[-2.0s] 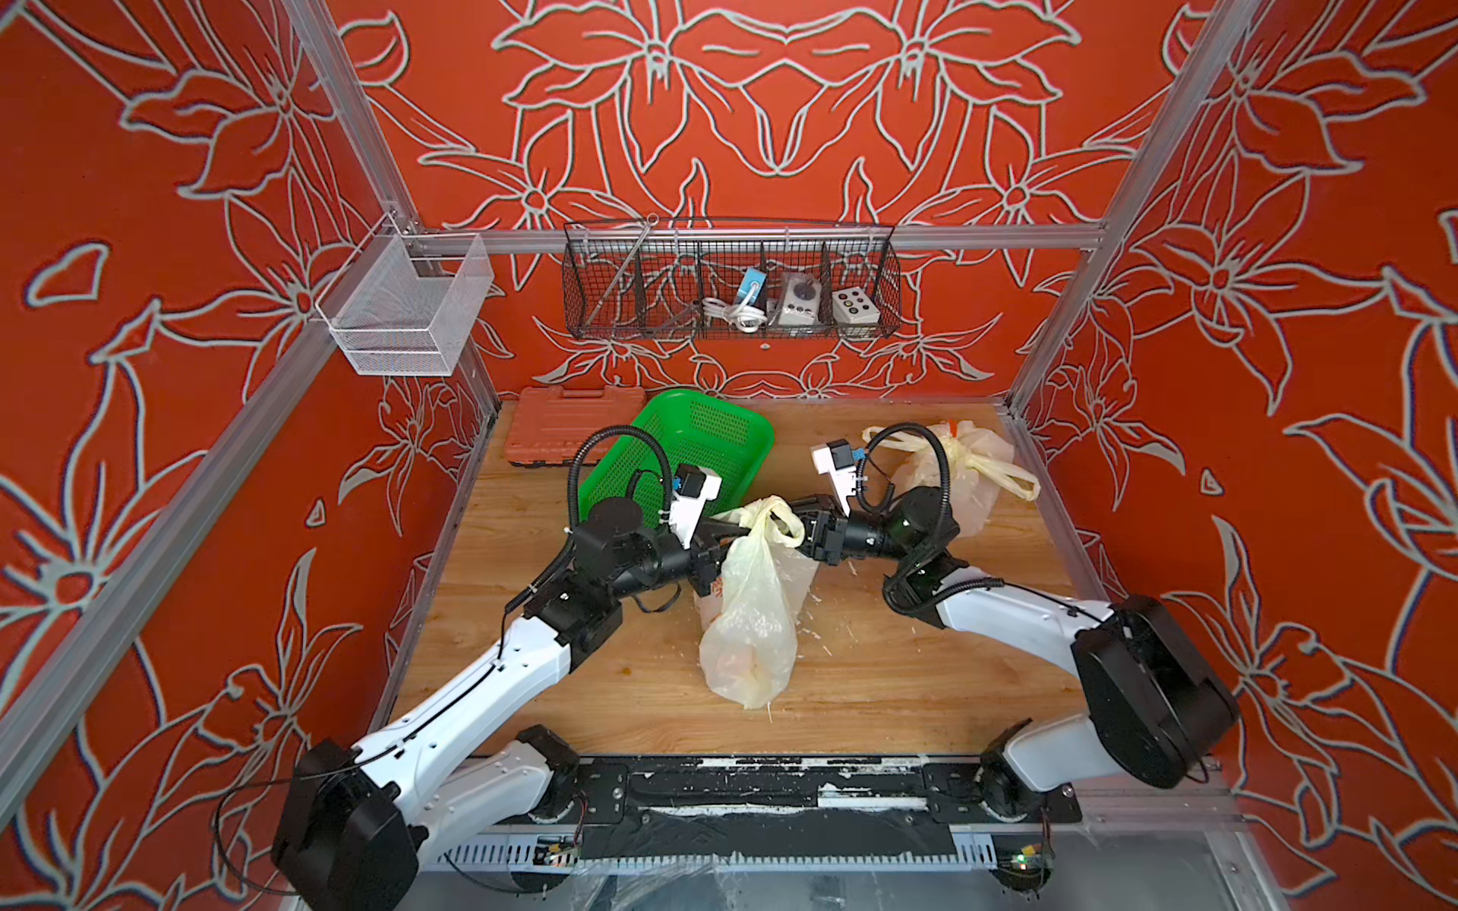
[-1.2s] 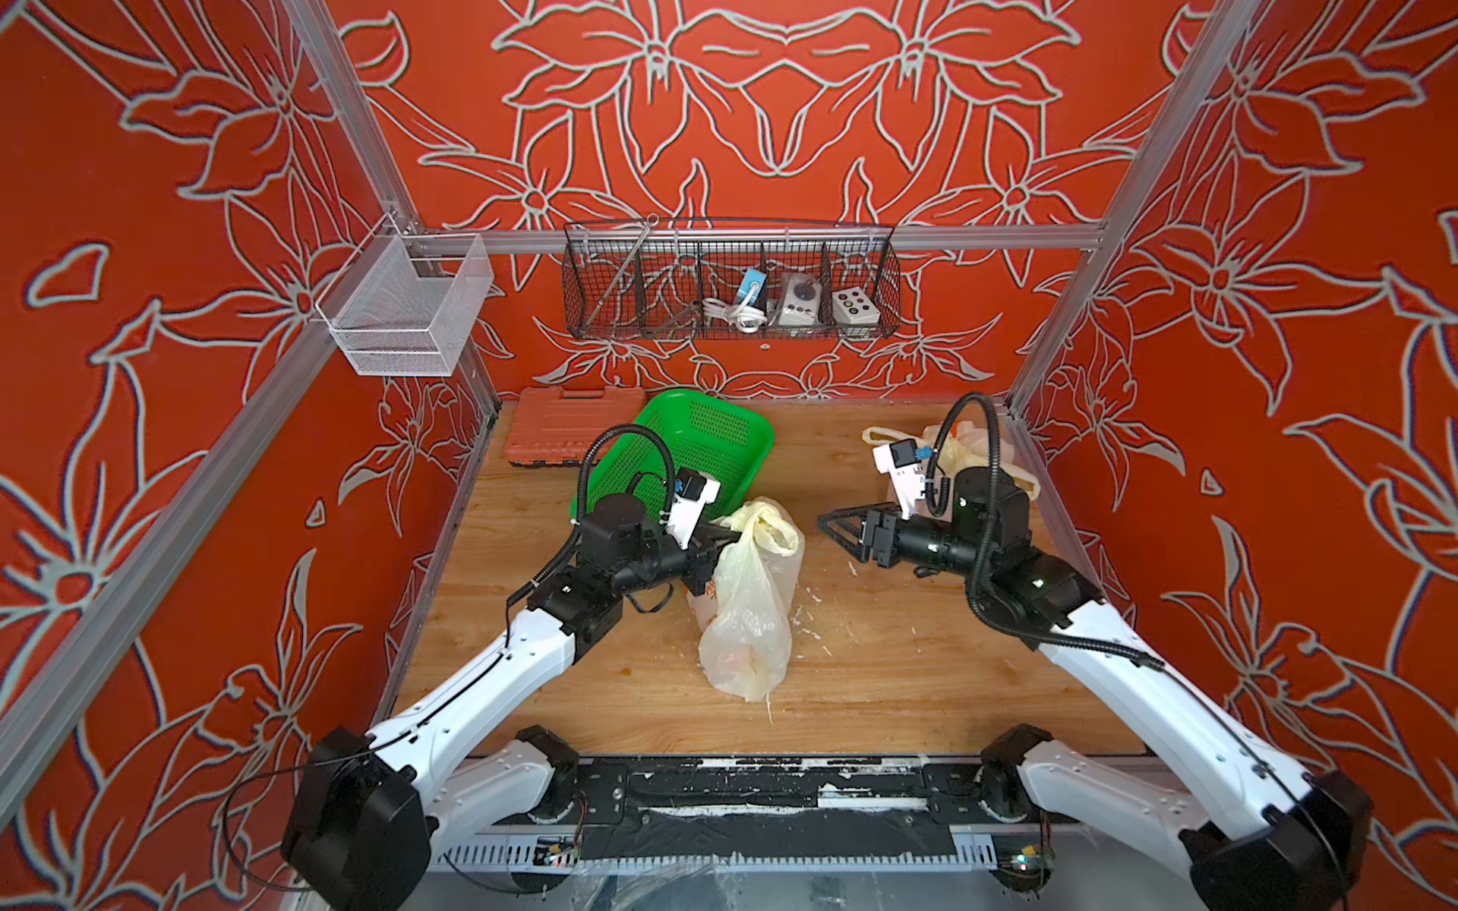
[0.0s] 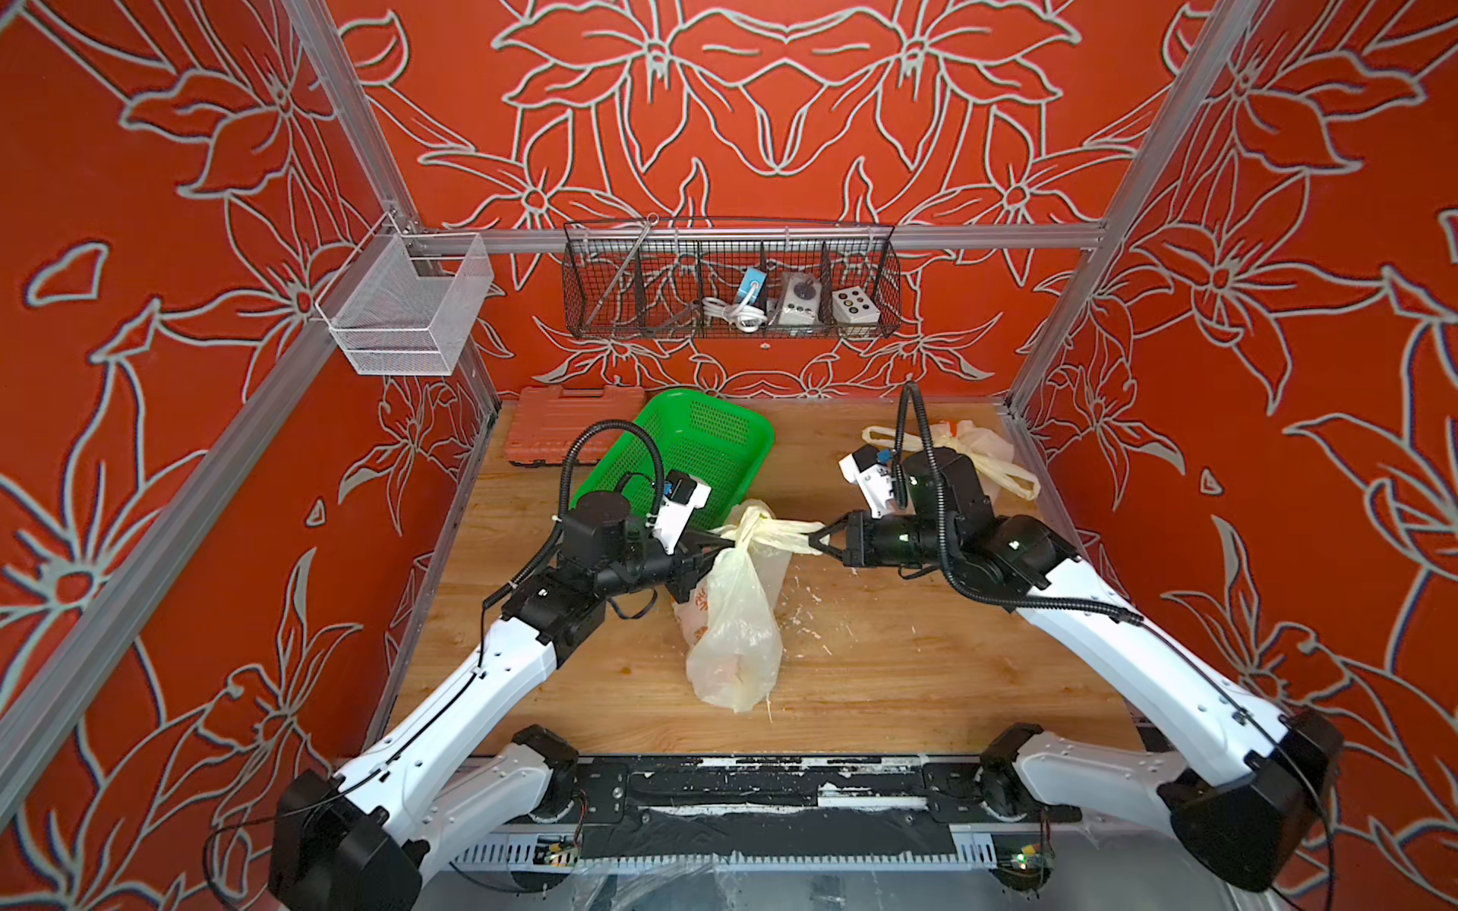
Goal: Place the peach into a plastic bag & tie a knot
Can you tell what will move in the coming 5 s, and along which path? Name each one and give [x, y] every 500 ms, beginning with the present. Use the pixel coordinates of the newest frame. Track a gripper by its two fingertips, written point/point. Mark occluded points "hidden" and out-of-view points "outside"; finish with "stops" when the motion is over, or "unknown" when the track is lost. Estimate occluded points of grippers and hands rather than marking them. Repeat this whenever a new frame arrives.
robot's left gripper: [733, 544]/[733, 545] [723, 539]/[724, 540] [740, 540]/[741, 541] [749, 536]/[750, 537] [752, 539]/[753, 540] [744, 552]/[744, 553] [727, 560]/[728, 561] [735, 566]/[736, 567] [720, 564]/[733, 582] [714, 551]/[715, 552] [733, 548]/[743, 561]
robot's right gripper: [812, 540]/[812, 540] [817, 543]/[817, 543] [780, 544]/[781, 544] [741, 544]/[762, 543] [746, 538]/[760, 537] [765, 557]/[771, 555] [776, 553]/[777, 553] [766, 561]/[766, 561] [754, 574]/[754, 573] stops

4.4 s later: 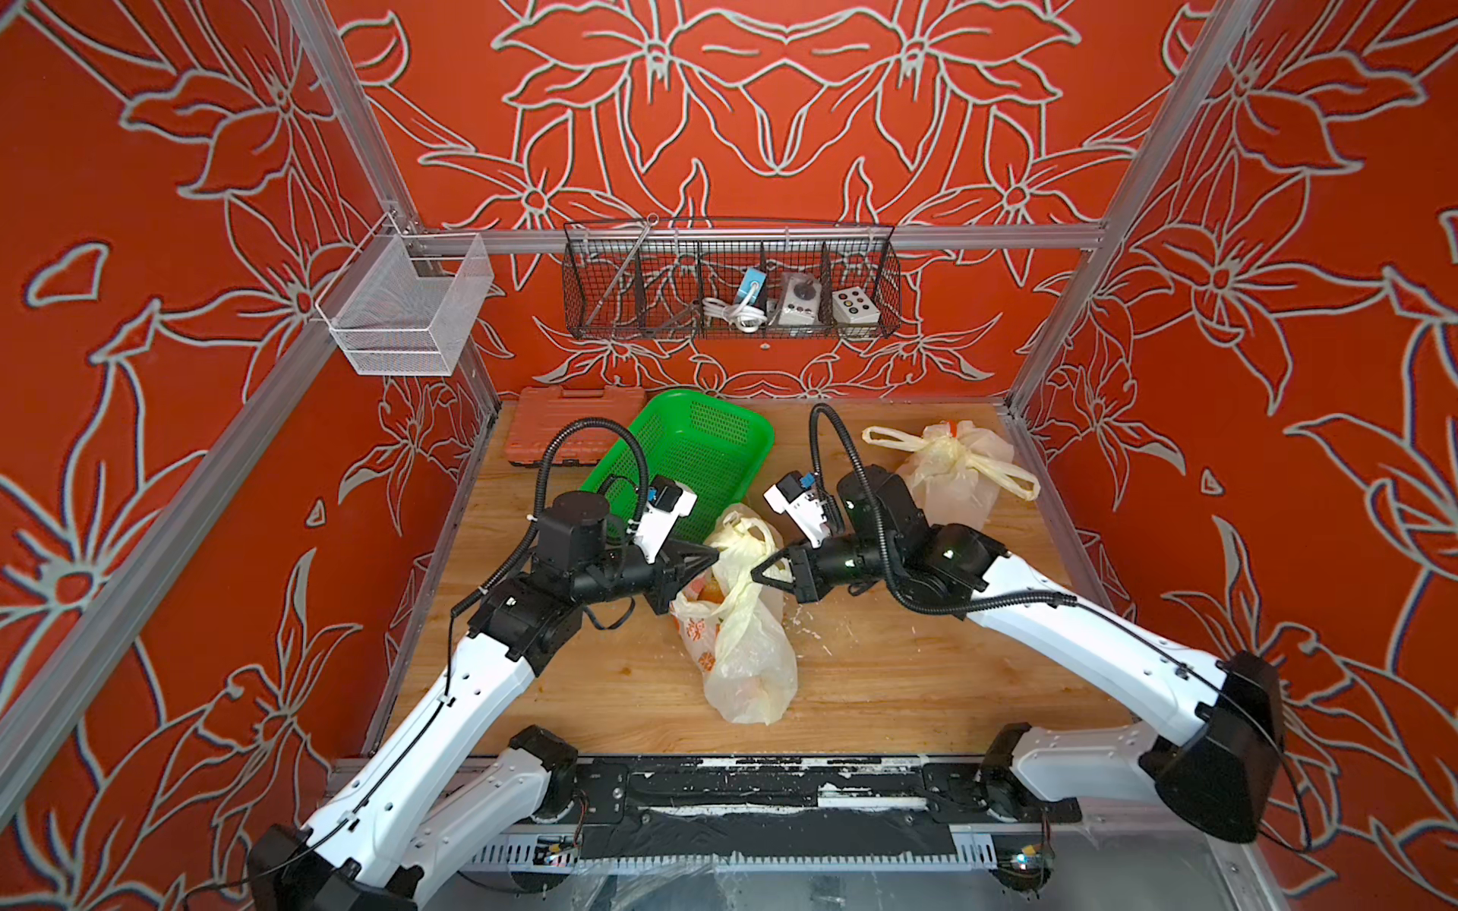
translucent yellowish plastic bag: [740, 622] [740, 622] [739, 623] [742, 625] [756, 603] [761, 591] [758, 595] [755, 600] [751, 597] [748, 591] [745, 585]
robot's left gripper: [716, 554]/[717, 555] [730, 549]/[737, 558] [740, 549]/[751, 564] [723, 558]/[743, 590] [761, 534]/[776, 550] [761, 520]/[761, 521] [748, 548]/[748, 549] [759, 556]/[759, 557] [752, 539]/[755, 560] [759, 513]/[768, 549] [752, 519]/[753, 521]
robot's right gripper: [753, 576]/[754, 575] [750, 579]/[750, 579] [737, 591]/[737, 591] [754, 560]/[759, 558] [770, 539]/[770, 539] [847, 503]/[849, 503] [878, 487]/[918, 481] [760, 493]/[792, 480] [781, 465]/[782, 465] [764, 456]/[764, 456] [849, 461]/[874, 459]

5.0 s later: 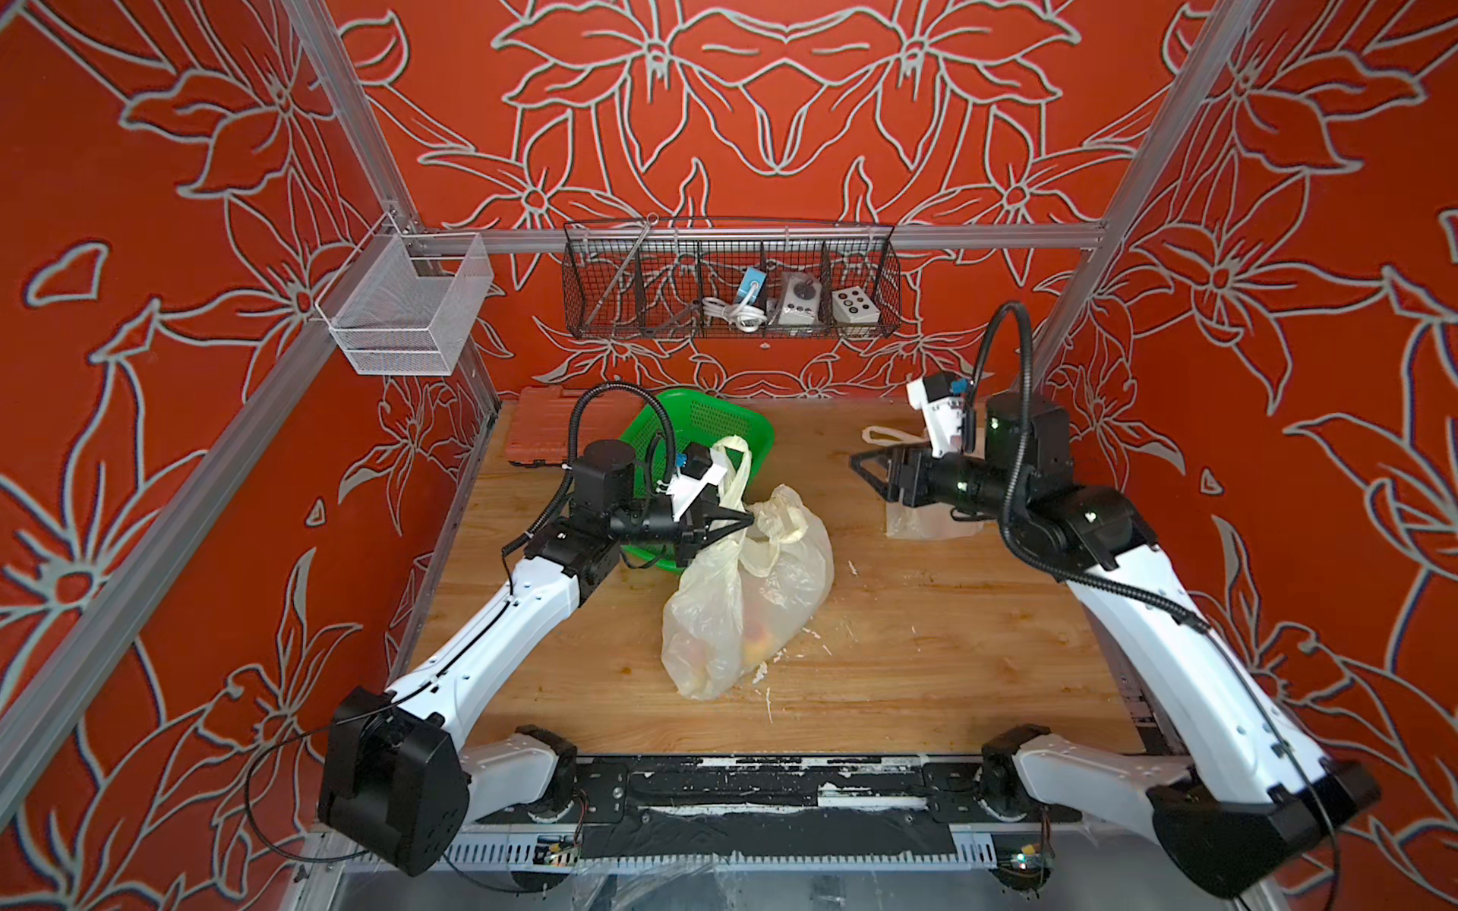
translucent yellowish plastic bag: [745, 585] [744, 585] [742, 585] [740, 585] [745, 574] [797, 578] [793, 601] [791, 604] [791, 605] [789, 613] [788, 617]
robot's left gripper: [752, 519]/[753, 521] [749, 525]/[749, 526] [752, 523]/[752, 524] [754, 525]/[754, 526] [749, 516]/[749, 517] [768, 496]/[771, 497] [782, 528]/[792, 540] [781, 520]/[795, 542] [796, 535]/[798, 539] [792, 559]/[792, 560] [796, 562]/[796, 563]
robot's right gripper: [849, 461]/[874, 459] [805, 513]/[836, 483] [755, 512]/[774, 472] [737, 525]/[738, 492] [762, 506]/[763, 505] [850, 499]/[850, 499] [799, 531]/[800, 530] [789, 542]/[789, 541] [786, 546]/[788, 545] [813, 490]/[842, 485] [771, 495]/[784, 495]

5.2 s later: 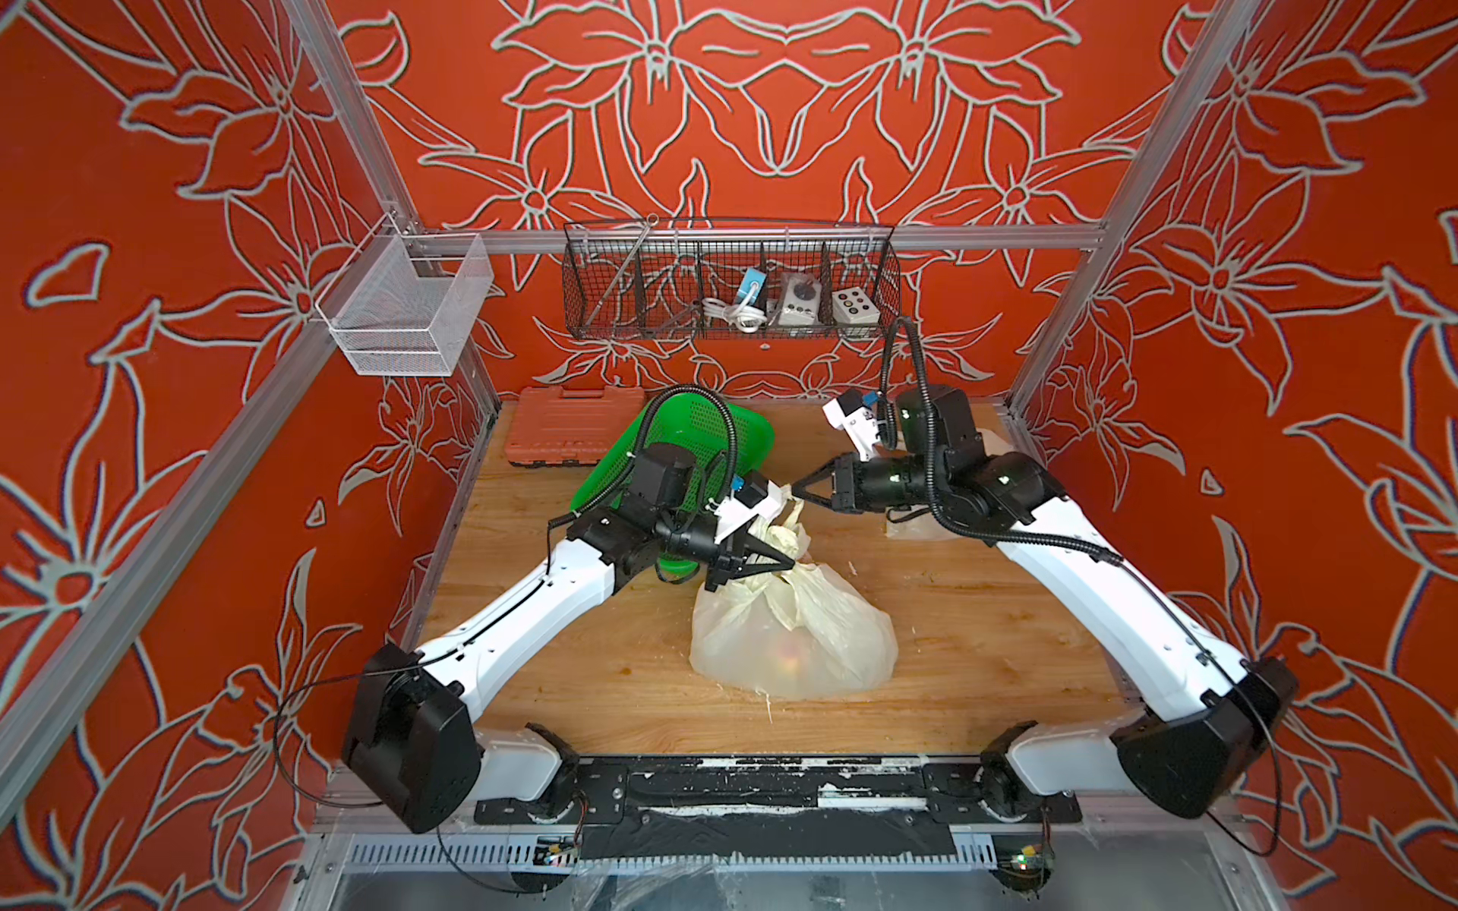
translucent yellowish plastic bag: [788, 617] [785, 617] [780, 617] [775, 617] [766, 621] [765, 622] stops
robot's left gripper: [792, 563]/[792, 565] [776, 536]/[776, 537] [772, 535]/[773, 537] [768, 542]/[770, 547] [745, 555]/[751, 563] [736, 563]/[742, 571] [746, 561]/[746, 561] [740, 564]/[744, 568] [737, 566]/[746, 576] [741, 563]/[750, 579] [743, 563]/[743, 564]
robot's right gripper: [794, 488]/[795, 488] [826, 513]/[826, 513] [805, 549]/[805, 549] [760, 570]/[760, 570] [751, 565]/[752, 565] [747, 571]/[747, 571] [741, 587]/[742, 587] [732, 576]/[733, 576] stops

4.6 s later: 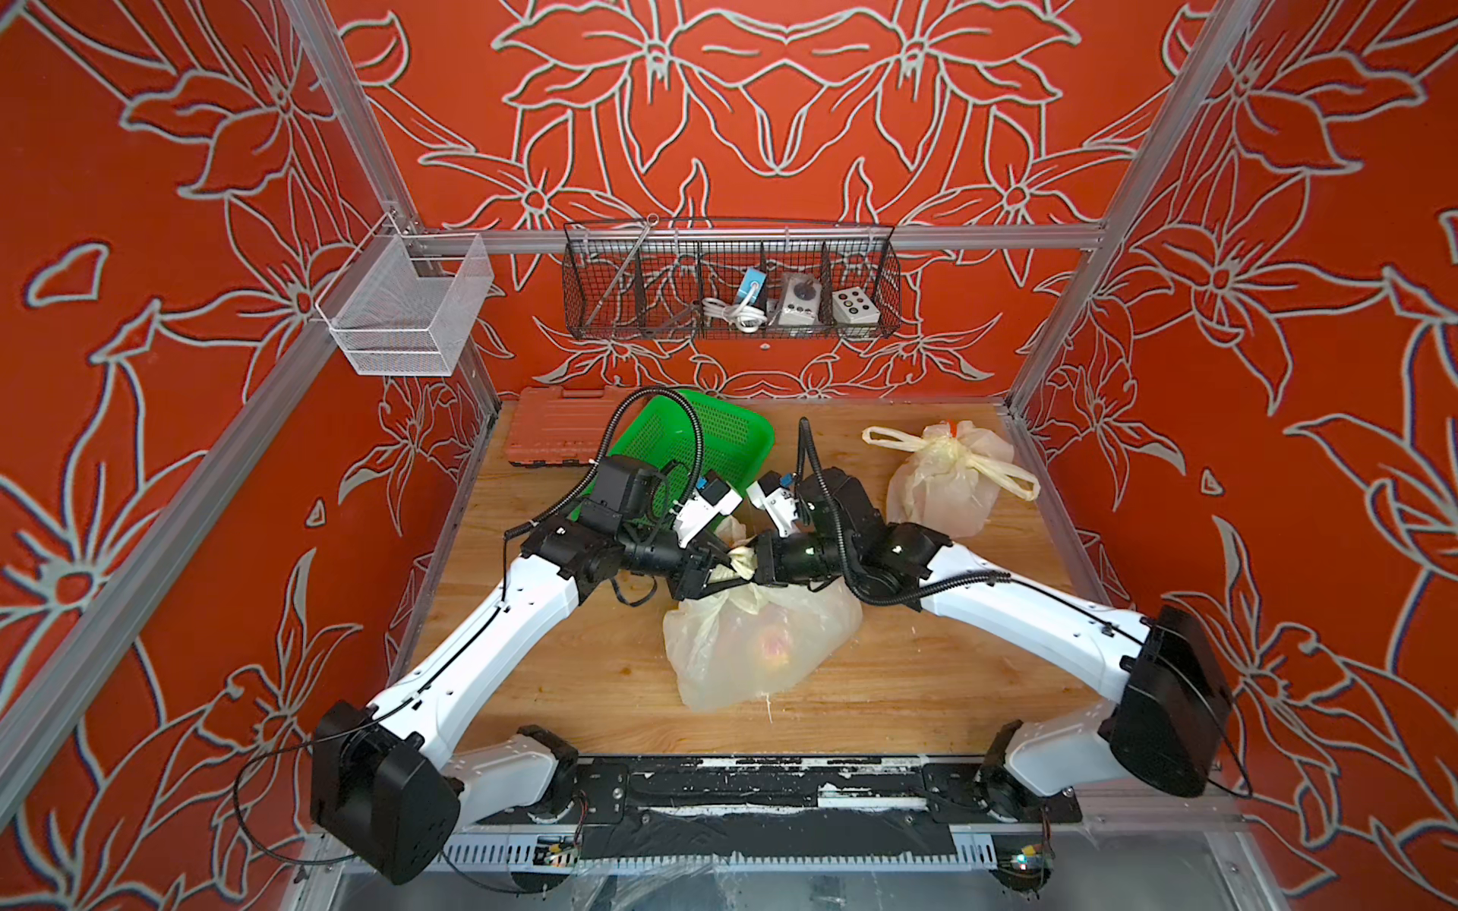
robot's left gripper: [742, 563]/[750, 578] [743, 564]/[743, 565] [743, 584]/[744, 586] [748, 593]/[748, 594] [746, 576]/[746, 577] [728, 574]/[731, 588] [766, 582]/[773, 604] [710, 567]/[712, 571] [711, 541]/[724, 556] [717, 543]/[726, 550] [724, 538]/[732, 544]
robot's right gripper: [723, 569]/[724, 569] [728, 569]/[736, 570] [771, 589]/[783, 549] [746, 601]/[741, 560] [735, 571]/[735, 570] [741, 549]/[742, 548] [732, 525]/[732, 525] stops

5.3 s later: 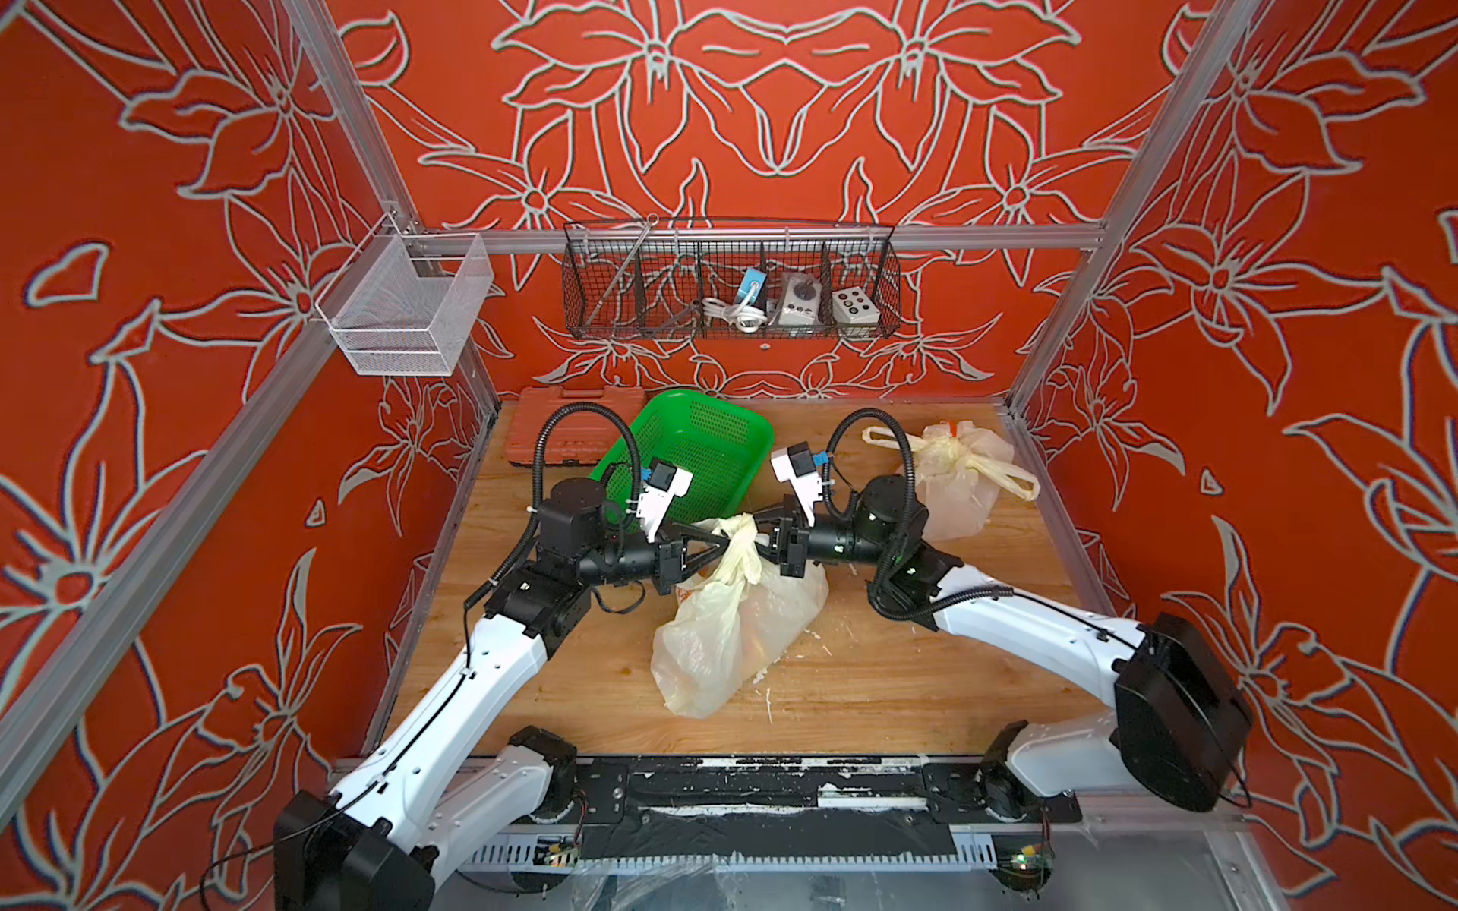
translucent yellowish plastic bag: [736, 613] [731, 619] [729, 619] [729, 619] [749, 622] [798, 601] stops
robot's left gripper: [728, 543]/[729, 544] [723, 548]/[723, 549] [722, 546]/[723, 547] [725, 547]/[725, 548] [716, 551]/[716, 552] [682, 555]/[683, 555] [663, 565]/[663, 565] [596, 540]/[633, 533] [544, 540]/[594, 530] [560, 549]/[613, 545] [568, 543]/[620, 541]
robot's right gripper: [723, 529]/[723, 529] [751, 534]/[757, 523] [757, 569]/[780, 557] [736, 574]/[754, 568] [798, 555]/[799, 555] [857, 555]/[858, 555] [900, 569]/[901, 570] [927, 515]/[966, 529] [957, 534]/[1017, 544] [948, 525]/[1006, 532] [941, 531]/[997, 536]

